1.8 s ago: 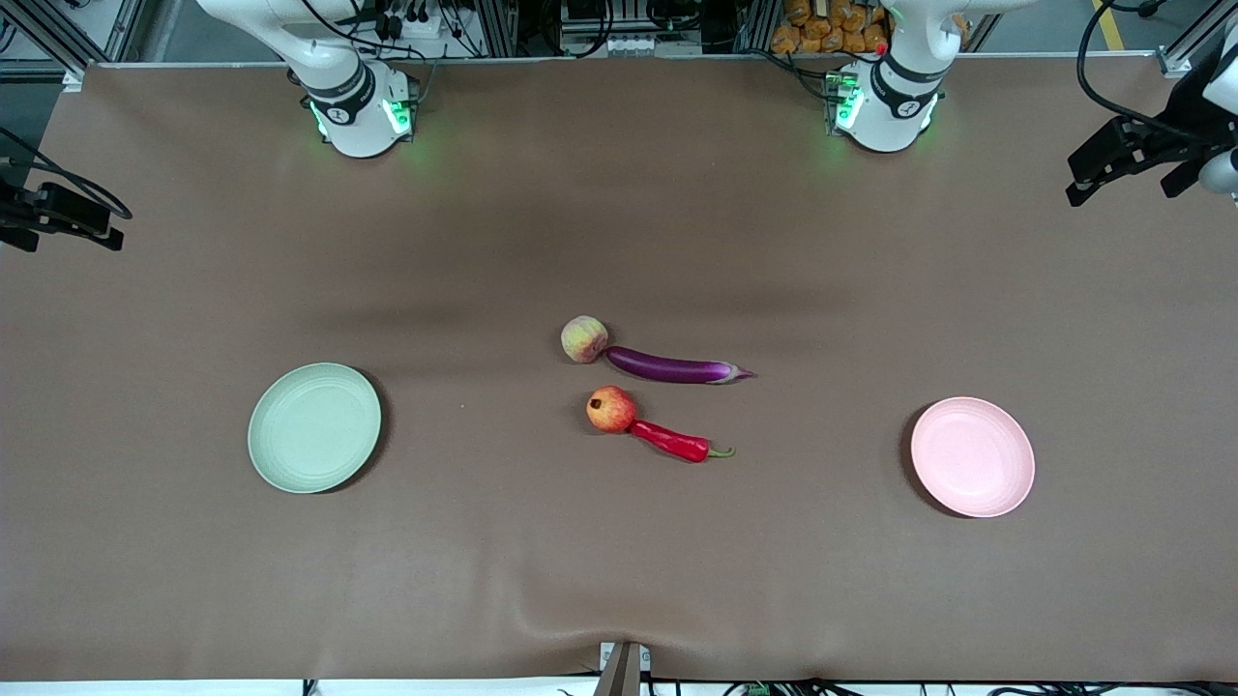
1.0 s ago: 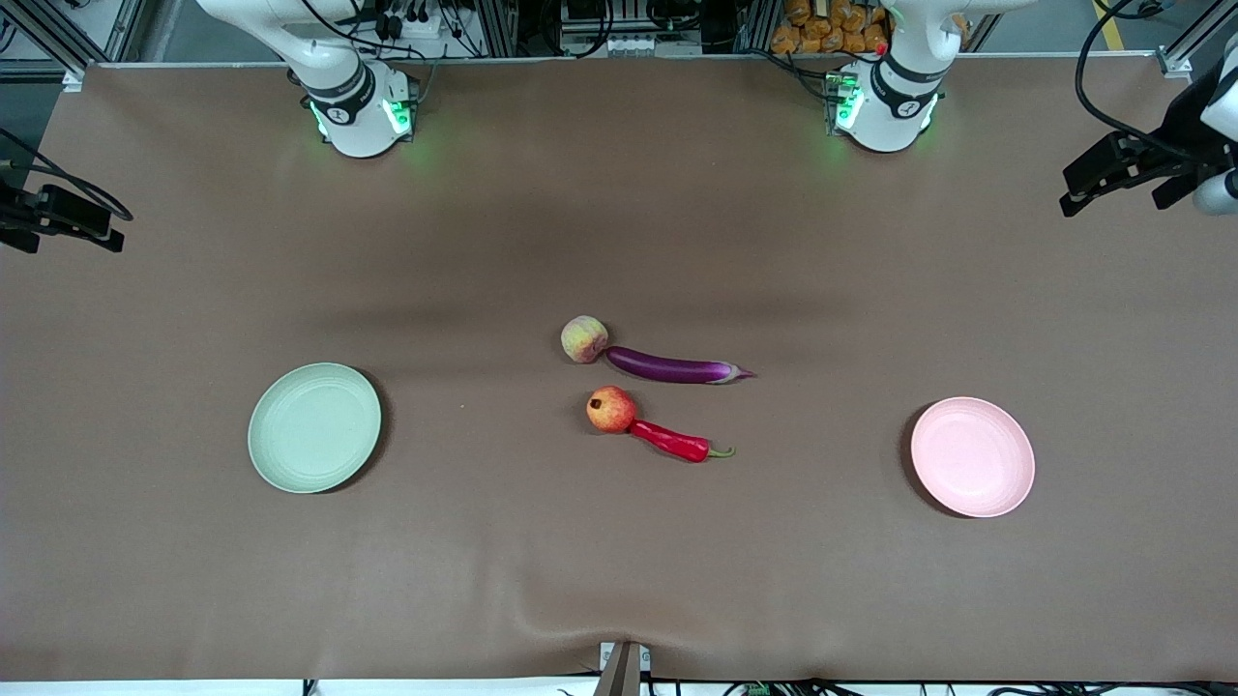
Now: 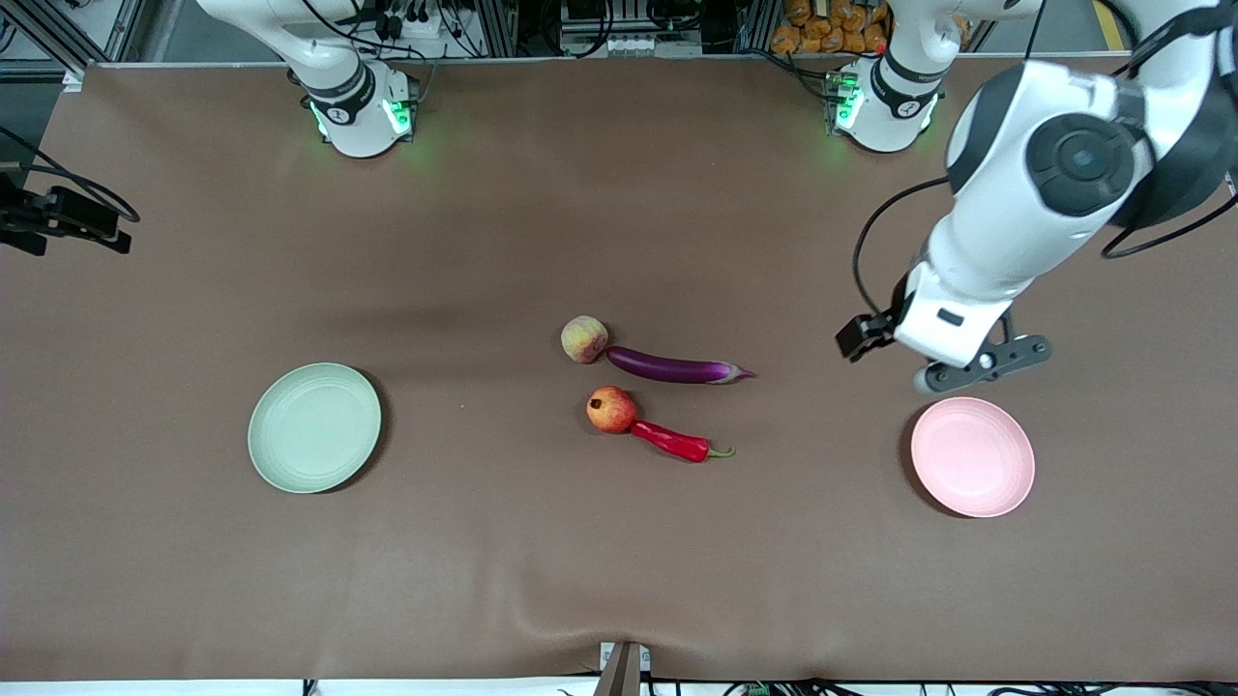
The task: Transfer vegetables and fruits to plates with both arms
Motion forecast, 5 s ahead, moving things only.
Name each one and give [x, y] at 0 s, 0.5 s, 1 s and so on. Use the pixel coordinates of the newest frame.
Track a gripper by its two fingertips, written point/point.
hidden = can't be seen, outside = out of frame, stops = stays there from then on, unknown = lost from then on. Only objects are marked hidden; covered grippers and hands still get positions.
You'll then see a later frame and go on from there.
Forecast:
purple eggplant: [677, 367] [677, 367] [677, 367] [677, 367] [677, 367] [677, 368] [687, 379] [796, 403] [906, 428] [948, 437] [975, 443]
robot's left gripper: [853, 355]/[920, 335] [851, 384]/[915, 361] [845, 405]/[908, 383] [780, 436]/[824, 400] [704, 407]/[725, 360] [690, 397]/[702, 352] [706, 398]/[712, 380] [804, 436]/[814, 419] [918, 463]/[933, 449] [962, 470]/[979, 460] [982, 472]/[999, 463]
robot's right gripper: [50, 249]/[127, 246] [162, 284]/[229, 273] [285, 324]/[348, 303] [223, 344]/[284, 331] [315, 356]/[365, 340] [419, 389]/[464, 384] [470, 387]/[516, 397] [514, 388]/[559, 401] [565, 402]/[612, 411] [579, 416]/[624, 424] [591, 406]/[637, 414]

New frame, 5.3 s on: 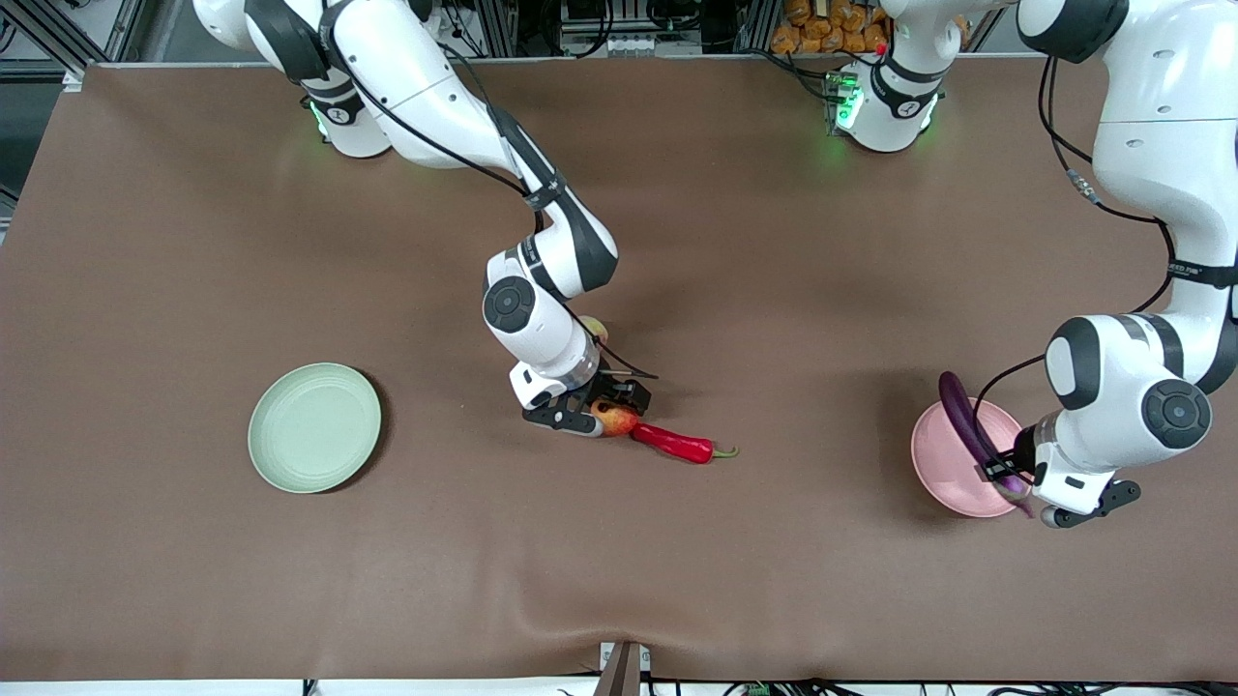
red pomegranate: [617, 414] [611, 412] [591, 415] [518, 421] [370, 416] [302, 411] [313, 409] [332, 416] [295, 428] [306, 399] [309, 385]
red chili pepper: [681, 443] [681, 443] [681, 443] [681, 443] [681, 443] [681, 443] [681, 442] [683, 440] [683, 433] [686, 436] [732, 442]
robot's left gripper: [982, 472]/[1006, 462] [961, 480]/[1005, 457] [861, 480]/[896, 444] [765, 465]/[791, 421] [721, 458]/[729, 407] [683, 456]/[690, 407] [669, 446]/[678, 398] [674, 449]/[683, 401] [682, 454]/[690, 406] [681, 451]/[686, 430] [731, 458]/[738, 439]
robot's right gripper: [595, 403]/[640, 411] [588, 408]/[634, 416] [583, 416]/[622, 425] [503, 419]/[542, 435] [339, 419]/[380, 422] [261, 420]/[301, 411] [295, 398]/[336, 390] [382, 378]/[428, 381] [470, 358]/[515, 379] [539, 339]/[580, 366] [559, 330]/[600, 355]

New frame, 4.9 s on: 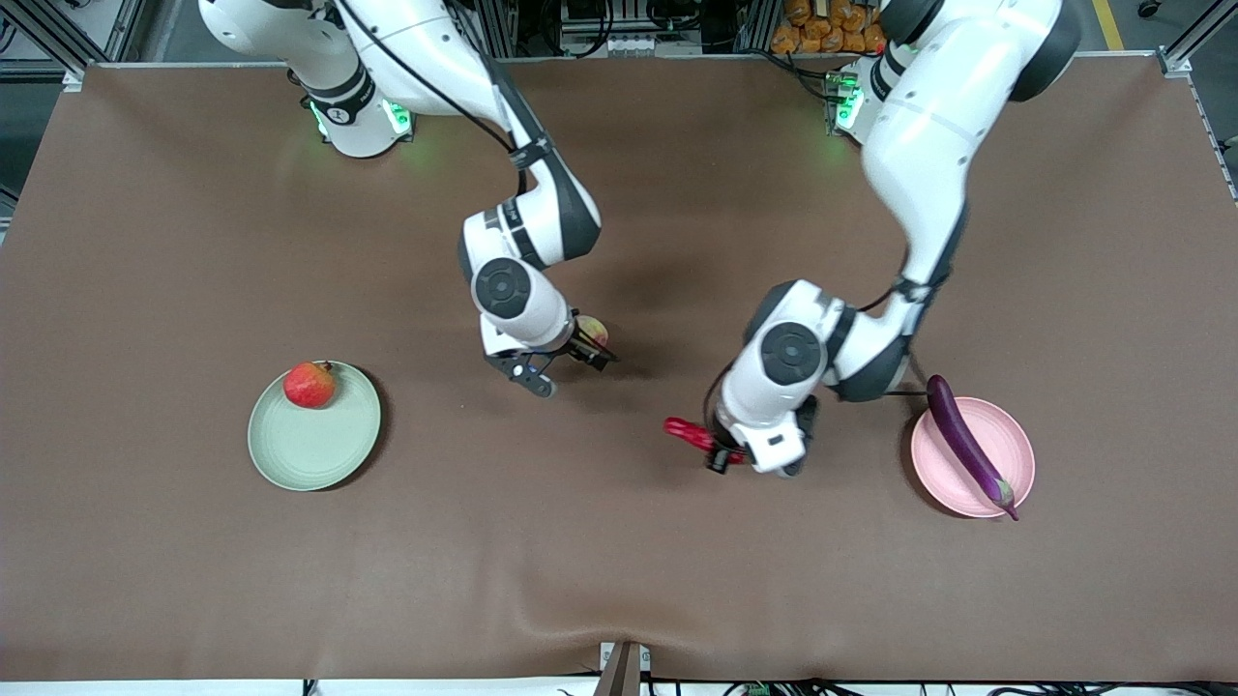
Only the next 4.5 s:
pale yellow-pink peach: [584, 340] [582, 342] [511, 374] [374, 419] [312, 442] [321, 445] stops
red chili pepper: [708, 441] [840, 448] [964, 448] [1056, 440] [1038, 436] [1009, 443] [996, 447] stops
robot's left gripper: [712, 457]/[718, 438] [845, 467]/[857, 449] [977, 465]/[995, 453] [1054, 453]/[1075, 447] [1018, 443]/[1035, 435] [1000, 446]/[1021, 435] [988, 459]/[1033, 438] [997, 419]/[1055, 397] [1055, 345]/[1124, 322] [1072, 271]/[1150, 250]
robot's right gripper: [554, 334]/[594, 360] [569, 329]/[602, 348] [511, 360]/[548, 374] [342, 415]/[383, 419] [305, 443]/[344, 442] [266, 446]/[317, 446] [201, 392]/[259, 386] [124, 304]/[193, 295] [92, 232]/[168, 225] [91, 216]/[169, 213]

